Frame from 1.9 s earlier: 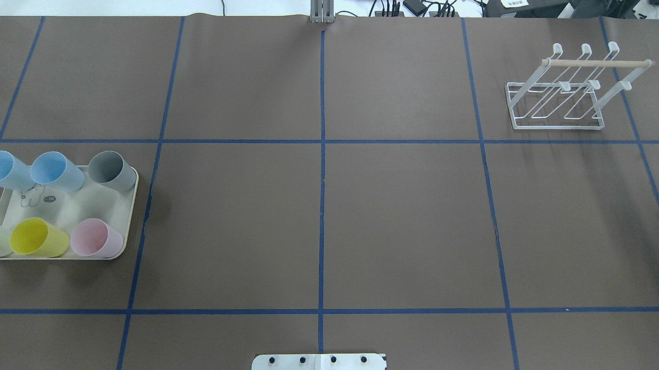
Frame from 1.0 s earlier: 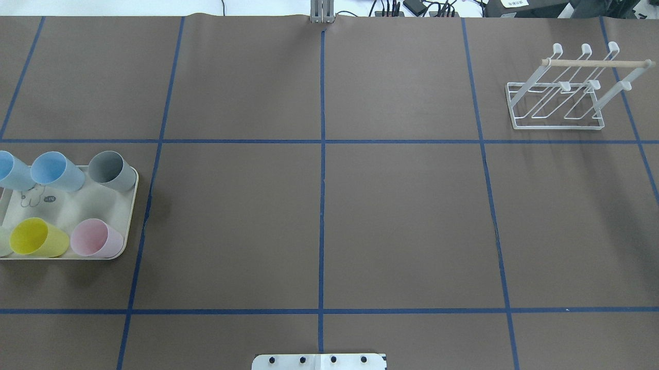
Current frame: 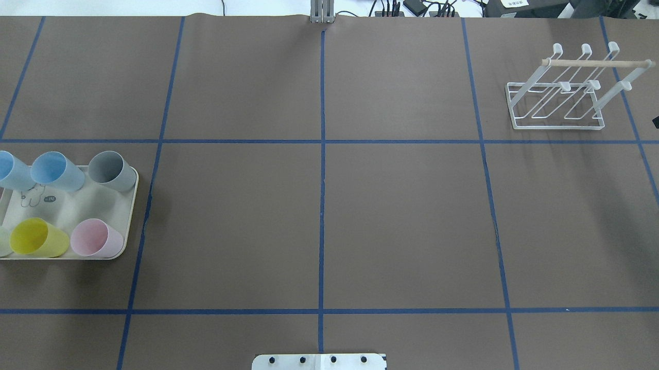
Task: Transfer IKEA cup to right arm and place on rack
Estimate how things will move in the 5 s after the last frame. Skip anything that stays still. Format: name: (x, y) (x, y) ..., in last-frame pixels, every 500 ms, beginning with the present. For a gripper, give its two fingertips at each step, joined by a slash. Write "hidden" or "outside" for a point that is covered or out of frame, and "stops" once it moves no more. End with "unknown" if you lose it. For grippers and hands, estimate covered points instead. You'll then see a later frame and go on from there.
white cup: (0, 242) (0, 242) (0, 242) (0, 242) (0, 242) (0, 242) (0, 243) hidden hidden (53, 116) (151, 94)
robot's left gripper: outside outside outside outside outside outside outside outside outside (10, 120)/(11, 120) (124, 106)/(125, 105)
robot's right gripper: (653, 125)/outside (643, 136)/outside (639, 141)/outside (637, 144)/outside (635, 145)/outside (634, 145)/outside (633, 143)/outside (630, 139)/outside (585, 125)/(616, 122) (502, 104)/(533, 109) (405, 89)/(434, 111)

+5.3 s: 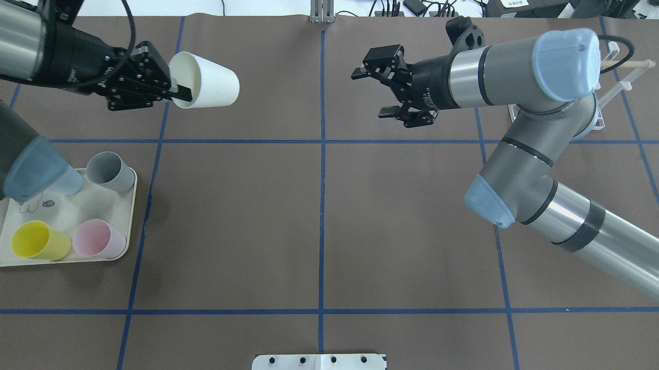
white cup: (205, 82) (247, 60) (276, 47) (299, 57) (306, 59) (308, 62) (325, 69) (434, 79) (521, 79) (572, 75) (583, 81)
robot's left gripper: (180, 98)/(181, 97) (239, 83)/(240, 82) (272, 72)/(272, 70) (294, 80)/(295, 79) (301, 83)/(301, 81) (302, 84)/(302, 80) (284, 88)/(287, 45) (259, 88)/(262, 51) stops
robot's right gripper: (360, 78)/(386, 111) (328, 37)/(337, 90) (324, 19)/(321, 79) (322, 22)/(319, 82) (316, 29)/(316, 88) (314, 37)/(314, 81) (338, 45)/(339, 85) (437, 58)/(447, 82) (548, 47)/(570, 56) (588, 47)/(617, 52) (578, 60)/(607, 63)

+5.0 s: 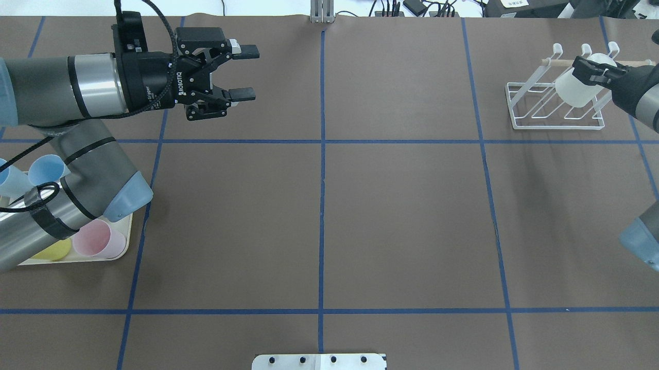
white cup: (583, 81) (583, 85) (583, 88) (582, 90) (579, 93) (566, 99) (559, 102) stops
robot's left gripper: (255, 92)/(258, 54) (254, 92)/(257, 54) (253, 92)/(255, 54) (252, 93)/(255, 55) (252, 93)/(255, 55) (253, 93)/(255, 55) (244, 89)/(247, 51) (137, 116)/(142, 93) (15, 152)/(34, 148) outside outside
robot's right gripper: (578, 59)/(607, 63) (576, 65)/(605, 67) (576, 68)/(606, 70) (577, 69)/(606, 71) (571, 76)/(600, 77) (562, 80)/(591, 81) (550, 77)/(589, 79) (545, 79)/(583, 80) (545, 87)/(583, 89) (541, 95)/(578, 97) (539, 97)/(577, 98)

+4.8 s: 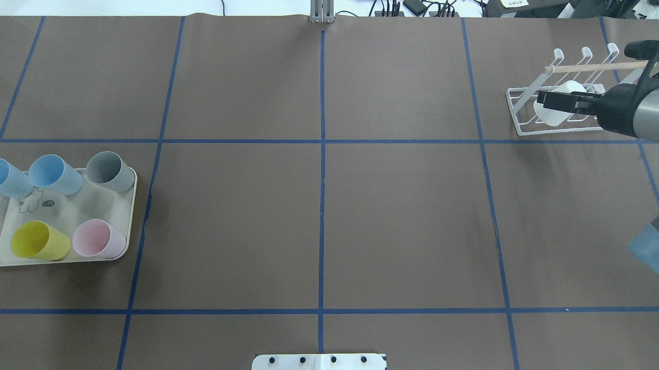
light blue cup: (7, 179) (7, 179) (5, 169) (3, 157) (1, 146) (0, 125) (44, 103) (128, 111) (190, 112) (229, 99) (267, 86)
robot's left gripper: outside outside outside outside outside outside (2, 91)/(3, 91) (103, 106)/(104, 106) (185, 120)/(186, 119) (250, 103)/(250, 102) (256, 107)/(256, 106)
robot's right gripper: (540, 96)/(577, 98) (539, 98)/(577, 99) (539, 98)/(577, 99) (539, 97)/(576, 99) (537, 97)/(575, 98) (529, 96)/(565, 100) (500, 97)/(534, 105) (447, 89)/(476, 105) (391, 79)/(418, 105) (358, 56)/(381, 96) (333, 43)/(350, 96)

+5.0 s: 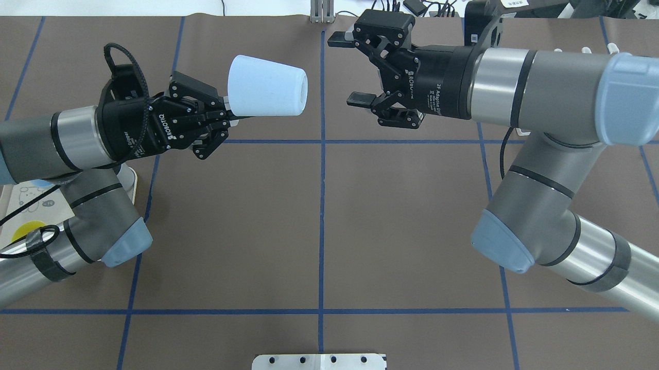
light blue cup: (267, 86) (274, 86) (287, 87) (303, 84) (313, 81) (315, 81) (320, 79) (321, 80) (321, 81) (337, 74) (409, 48)
robot's left gripper: (257, 107)/(256, 106) (262, 107)/(261, 106) (277, 109)/(276, 107) (291, 107)/(290, 106) (299, 104)/(299, 103) (301, 104)/(301, 102) (306, 102)/(306, 101) (307, 102)/(307, 101) (309, 108)/(307, 95) (304, 115)/(299, 83) (296, 108)/(291, 79)
robot's right gripper: (333, 43)/(351, 96) (328, 45)/(343, 102) (325, 48)/(341, 105) (324, 50)/(339, 107) (323, 53)/(336, 106) (323, 55)/(336, 105) (324, 56)/(337, 106) (325, 59)/(335, 103) (327, 61)/(337, 102) (337, 56)/(346, 97) (412, 31)/(419, 68)

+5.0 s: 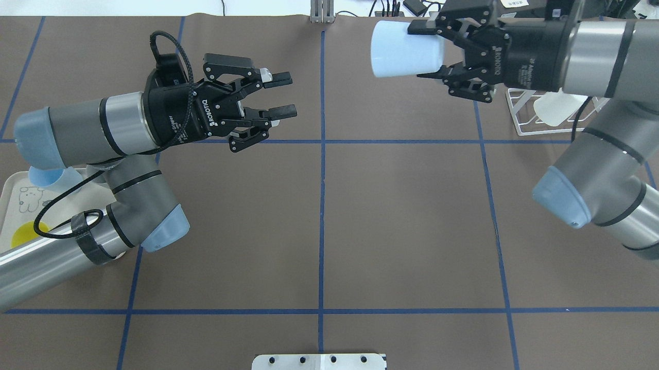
light blue cup: (407, 48) (512, 21) (586, 38) (618, 58) (627, 74) (626, 79) (626, 83) (620, 87) (613, 88) (605, 90) (600, 91)
robot's left gripper: (296, 108)/(291, 79) (280, 83)/(280, 83) (276, 79)/(276, 79) (276, 81)/(276, 80) (274, 98)/(268, 61) (271, 107)/(264, 57) stops
robot's right gripper: (409, 31)/(416, 69) (510, 7)/(525, 31) (581, 28)/(609, 33) (617, 63)/(648, 59) (618, 70)/(648, 68) (616, 80)/(645, 76) (613, 81)/(641, 77) (609, 85)/(637, 81) (601, 86)/(629, 82) (593, 88)/(621, 83) (585, 87)/(612, 83)

